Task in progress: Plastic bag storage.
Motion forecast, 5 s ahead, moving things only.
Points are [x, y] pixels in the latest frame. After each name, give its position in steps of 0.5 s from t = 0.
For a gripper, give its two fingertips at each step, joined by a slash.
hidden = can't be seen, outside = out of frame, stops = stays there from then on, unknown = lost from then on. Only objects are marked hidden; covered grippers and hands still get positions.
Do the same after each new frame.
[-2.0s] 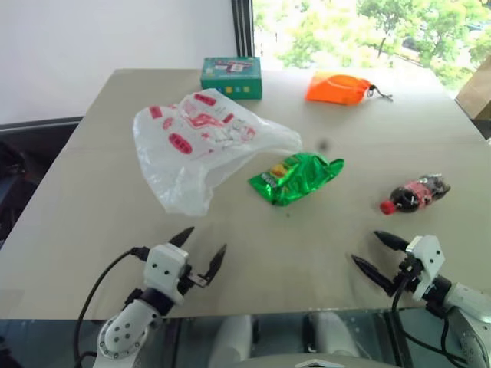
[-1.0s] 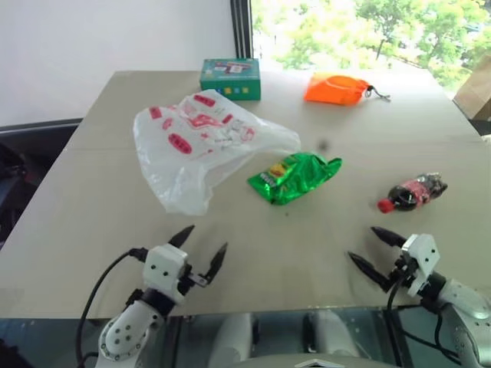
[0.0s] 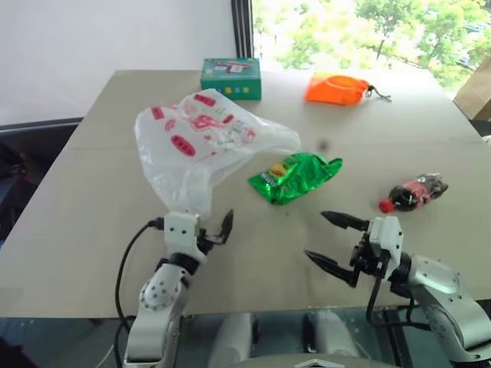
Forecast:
white plastic bag with red print: [205, 146] [203, 146] [203, 146] [199, 143] [203, 149] [185, 175] [169, 192] [168, 191] [167, 194] [170, 195] [210, 177]
green chip packet: [295, 177] [295, 177] [292, 175] [285, 173] [270, 173] [246, 171] [216, 176] [211, 175] [208, 181] [209, 189] [234, 181]
small cola bottle: [414, 193] [414, 193] [414, 193] [409, 189] [409, 189] [405, 186] [404, 186] [406, 186] [404, 184] [407, 185] [408, 186]
left gripper: [192, 200]/[232, 209] [191, 189]/[220, 194] [204, 188]/[209, 189] [215, 180]/[220, 179] [232, 192]/[238, 193] [258, 217]/[263, 217] [264, 220]/[270, 221] [265, 221]/[270, 223] [255, 233]/[261, 235] [239, 254]/[245, 255] [236, 221]/[240, 222]
right gripper: [304, 250]/[321, 212] [301, 234]/[319, 201] [295, 171]/[313, 162] [288, 176]/[295, 170] [274, 174]/[282, 169] [251, 171]/[259, 167] [214, 187]/[221, 180] [233, 174]/[247, 167] [247, 156]/[261, 146] [243, 139]/[252, 131] [292, 138]/[297, 134]

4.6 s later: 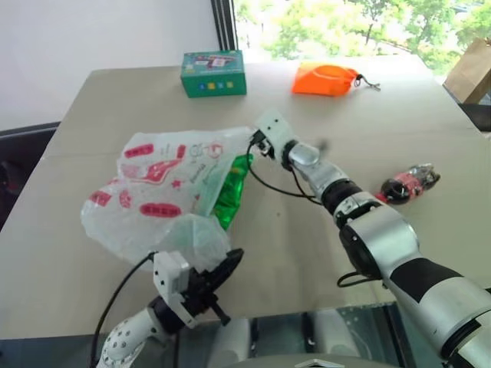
white plastic bag with red print: [170, 195] [220, 172] [269, 150] [306, 149] [314, 156] [317, 158] [309, 157] [299, 155] [304, 155] [310, 154] [309, 152]
green chip packet: [209, 189] [240, 179] [272, 169] [299, 169] [306, 173] [306, 174] [304, 173] [301, 171] [304, 172] [309, 173] [308, 167]
small cola bottle: [407, 185] [409, 186] [411, 188] [414, 189] [414, 189] [412, 188] [401, 179] [388, 168] [382, 137] [364, 125] [316, 181]
left gripper: [238, 248]/[243, 250] [235, 214]/[240, 215] [233, 180]/[236, 180] [237, 172]/[241, 173] [250, 173]/[254, 174] [255, 174]/[259, 174] [254, 173]/[258, 174] [253, 173]/[256, 174] [254, 174]/[257, 175] [256, 174]/[259, 175] [258, 172]/[262, 173]
right gripper: [245, 137]/[252, 131] [303, 138]/[309, 134] [361, 139]/[365, 137] [399, 160]/[409, 154] [387, 188]/[413, 167] [391, 188]/[415, 167] [383, 179]/[404, 162] [378, 170]/[395, 157] [374, 141]/[390, 129] [356, 133]/[371, 118] [310, 192]/[323, 171]

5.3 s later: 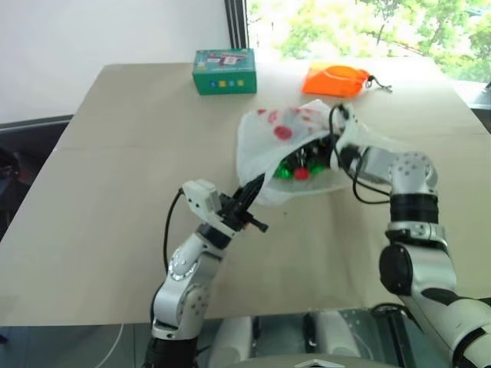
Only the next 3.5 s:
white plastic bag with red print: [302, 151] [302, 146] [302, 144] [303, 144] [299, 125] [300, 76] [302, 76] [308, 89]
green chip packet: [305, 163] [302, 157] [302, 157] [302, 158] [301, 146] [296, 111] [295, 115] [297, 127]
small cola bottle: [300, 147] [284, 125] [278, 126] [278, 126] [275, 123] [280, 99] [282, 103] [283, 112]
left gripper: [262, 173]/[265, 174] [258, 163]/[262, 164] [252, 163]/[257, 164] [252, 161]/[256, 162] [232, 116]/[237, 116] [195, 21]/[200, 21] [207, 23]/[215, 23] [206, 65]/[232, 77]
right gripper: [297, 156]/[304, 143] [305, 150]/[317, 143] [371, 145]/[396, 120] [366, 164]/[392, 144] [382, 108]/[392, 101] [418, 19]/[423, 18] [405, 30]/[413, 29] [385, 87]/[417, 87]

